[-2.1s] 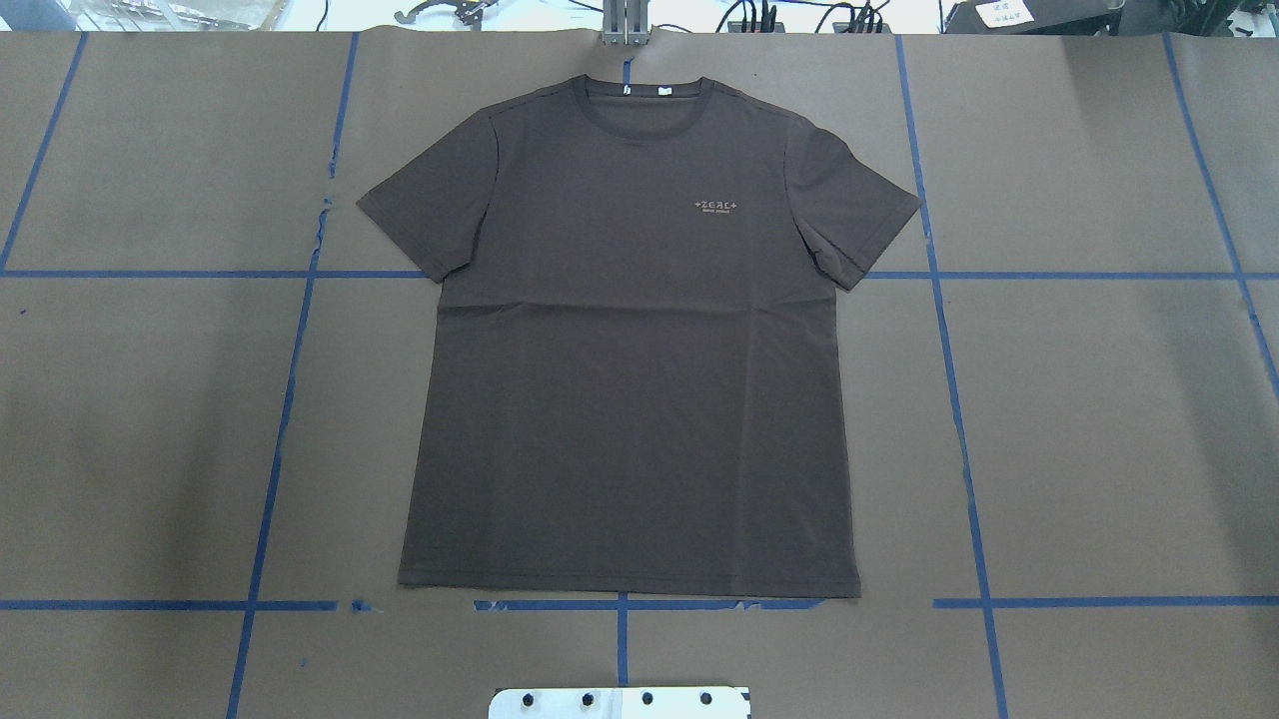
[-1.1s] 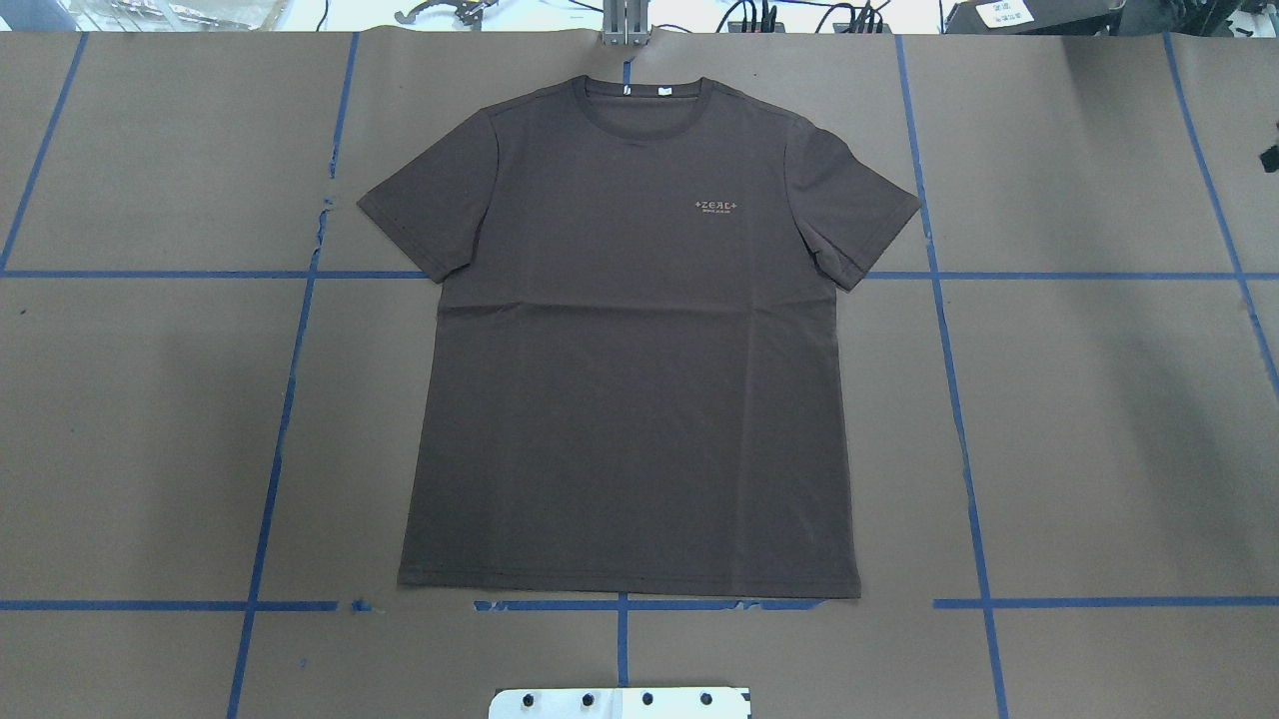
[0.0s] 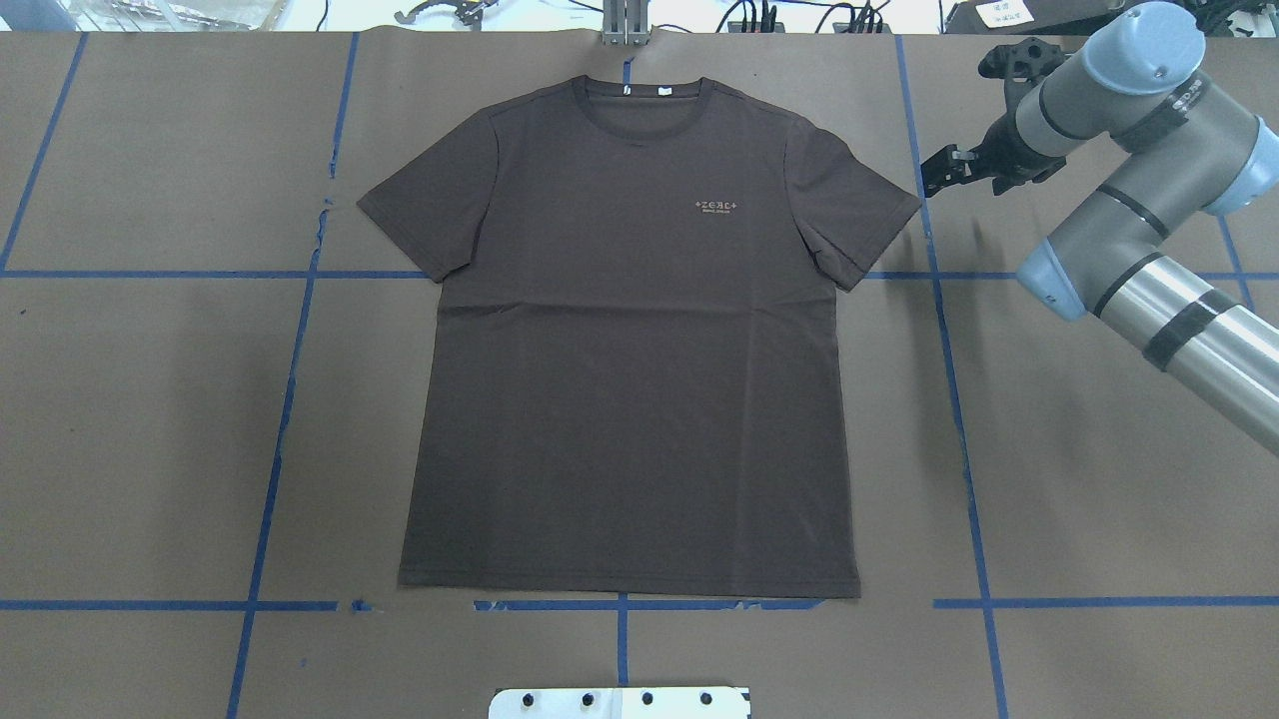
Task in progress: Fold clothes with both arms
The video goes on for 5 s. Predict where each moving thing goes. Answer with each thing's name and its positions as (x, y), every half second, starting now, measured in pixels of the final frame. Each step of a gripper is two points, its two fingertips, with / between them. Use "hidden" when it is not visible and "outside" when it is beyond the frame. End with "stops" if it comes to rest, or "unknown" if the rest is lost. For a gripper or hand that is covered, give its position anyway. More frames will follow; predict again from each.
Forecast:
robot's right gripper: (928, 191)/(992, 189) (895, 198)/(957, 196) (890, 204)/(951, 201) (890, 205)/(941, 202) (900, 200)/(910, 200) (901, 199)/(906, 199) (884, 201)/(938, 199) (885, 204)/(946, 203) (901, 208)/(918, 208) (889, 198)/(890, 198) (815, 165)/(816, 165)

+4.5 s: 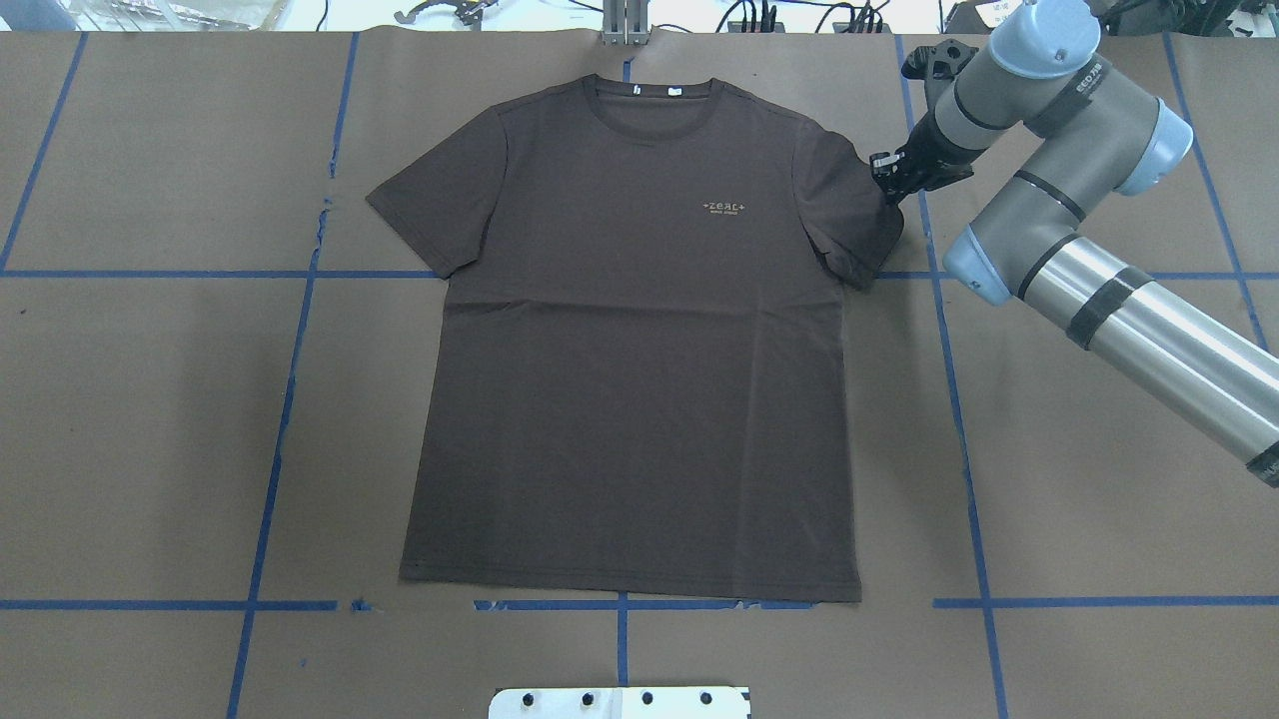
robot's left gripper: outside outside outside outside (66, 98)/(133, 114) (259, 160)/(324, 153) (330, 193)/(394, 180) (343, 201)/(407, 190) (347, 198)/(410, 188) (352, 201)/(408, 192) (362, 200)/(401, 194)
robot's right gripper: (890, 199)/(892, 199) (818, 165)/(820, 165) (736, 173)/(737, 173) (712, 181)/(736, 180) (734, 178)/(801, 183) (803, 177)/(876, 186) (823, 196)/(897, 204) stops

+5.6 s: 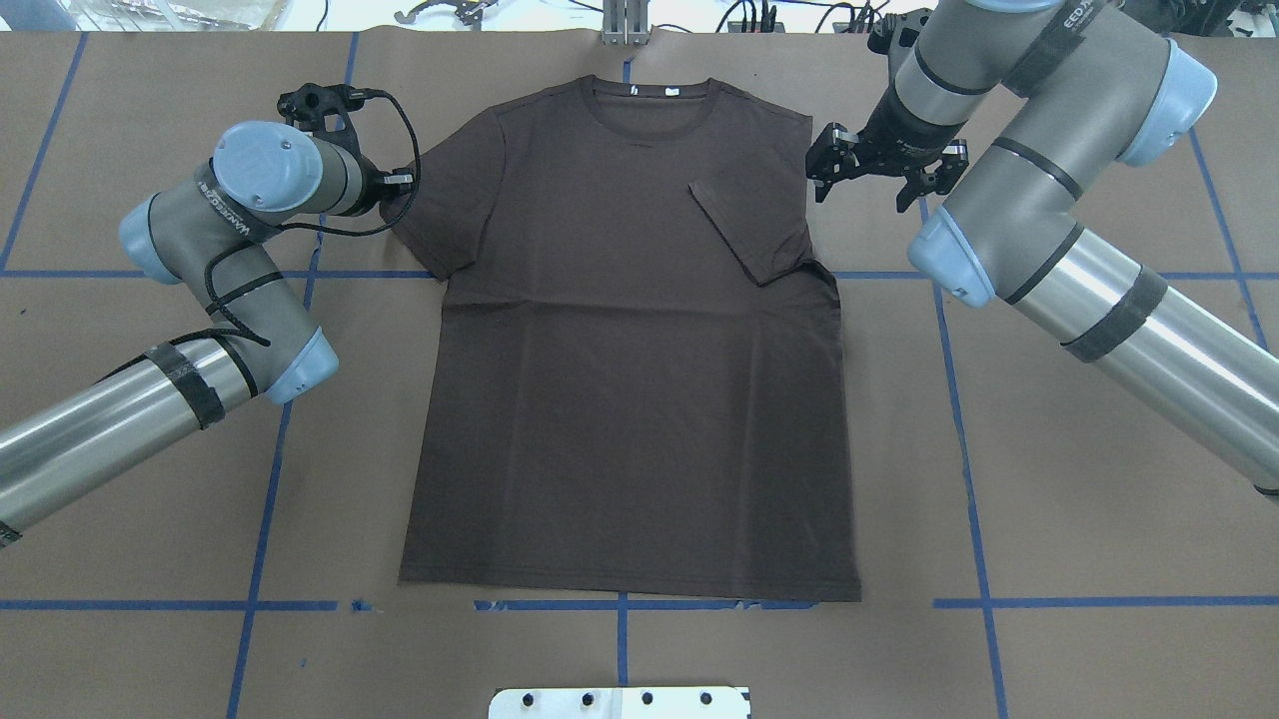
robot's left gripper: (388, 195)/(391, 194) (430, 167)/(432, 167) (505, 155)/(507, 155) (573, 192)/(575, 192) (578, 200)/(591, 196) (566, 220)/(623, 203) (480, 260)/(555, 248) (465, 262)/(543, 253) stops
robot's right gripper: (821, 198)/(896, 206) (824, 196)/(898, 204) (827, 196)/(901, 205) (827, 195)/(901, 204) (826, 196)/(900, 205) (843, 235)/(918, 244) (868, 383)/(944, 396) (860, 508)/(933, 525) (836, 570)/(913, 583) (812, 588)/(890, 600) (819, 590)/(886, 600)

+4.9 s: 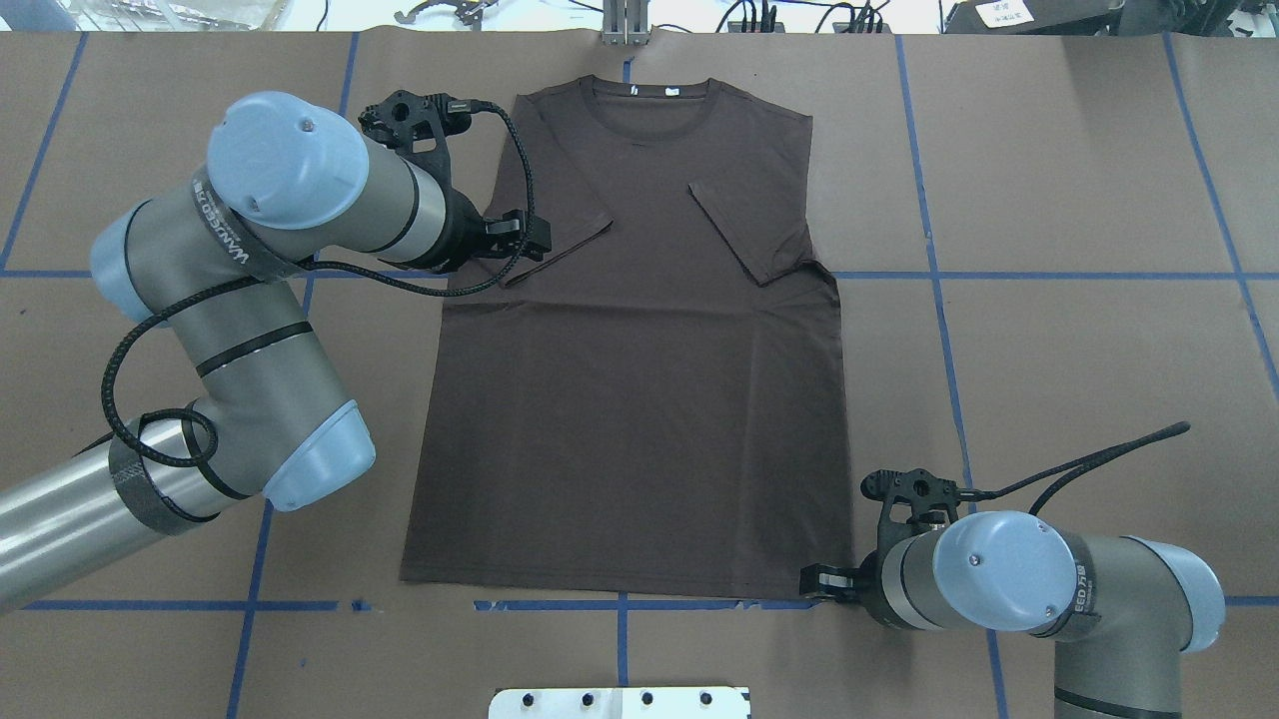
robot's left gripper: (460, 261)/(538, 252) (459, 260)/(536, 251) (456, 257)/(534, 248) (431, 281)/(508, 268) (420, 464)/(494, 435) (407, 568)/(479, 531) (386, 577)/(456, 540) (384, 584)/(452, 549) (388, 593)/(453, 560) (411, 585)/(439, 571) (424, 579)/(426, 578)
robot's right gripper: (817, 590)/(887, 601) (831, 586)/(872, 592) (846, 584)/(848, 584) (840, 563)/(842, 564) (838, 536)/(840, 537) (838, 527)/(839, 527) (840, 518)/(842, 518) stops

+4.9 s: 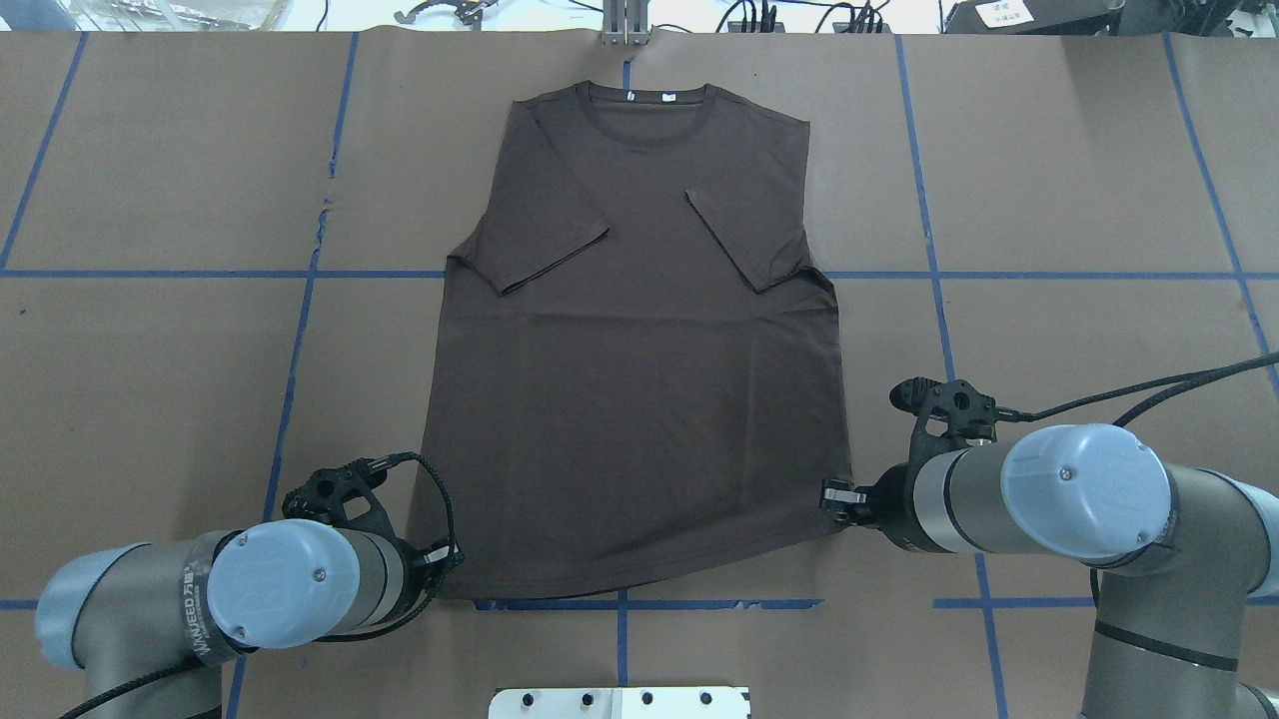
dark grey T-shirt: (637, 354) (630, 373) (627, 387) (627, 379) (627, 370) (627, 347) (626, 323) (626, 312) stops
robot's left gripper: (425, 579)/(428, 577) (406, 588)/(409, 586) (384, 667)/(387, 665) (392, 664)/(395, 663) (378, 477)/(381, 476) (403, 325)/(406, 325) (411, 241)/(413, 241) (423, 225)/(425, 224) (427, 223)/(430, 222) (442, 215)/(445, 214) (434, 211)/(473, 202)
robot's right gripper: (840, 514)/(842, 515) (847, 542)/(849, 543) (889, 659)/(891, 659) (870, 623)/(872, 623) (840, 420)/(842, 421) (830, 296)/(832, 297) (810, 221)/(812, 221) (807, 190)/(808, 190) (805, 186)/(806, 187) (796, 184)/(797, 185) (780, 178)/(815, 197)

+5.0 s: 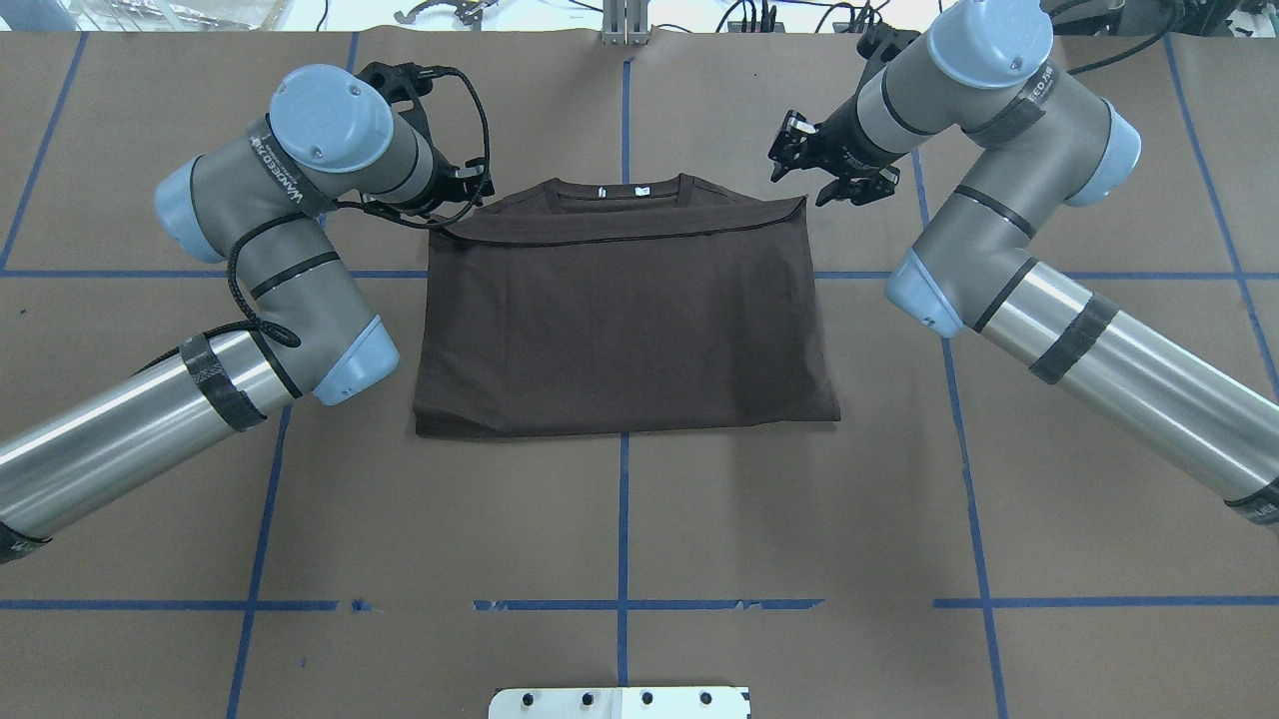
dark grey T-shirt: (626, 310) (626, 310) (626, 310) (627, 313) (629, 317) (696, 401) (771, 496) (779, 511) stops
robot's left gripper: (432, 211)/(476, 200) (422, 202)/(493, 186) (422, 199)/(495, 182) (422, 200)/(495, 183) (422, 200)/(495, 183) (423, 200)/(496, 183) (430, 201)/(504, 183) (443, 272)/(516, 248) (498, 499)/(567, 458) (514, 575)/(576, 530) (521, 582)/(581, 538)
robot's right gripper: (778, 178)/(819, 200) (800, 276)/(863, 303) (799, 376)/(864, 395) (801, 399)/(847, 411) (824, 414)/(827, 415) (874, 524)/(876, 524) (965, 688)/(968, 688) (944, 658)/(997, 660) (927, 498)/(1003, 515) (922, 465)/(996, 484) (919, 461)/(993, 480)

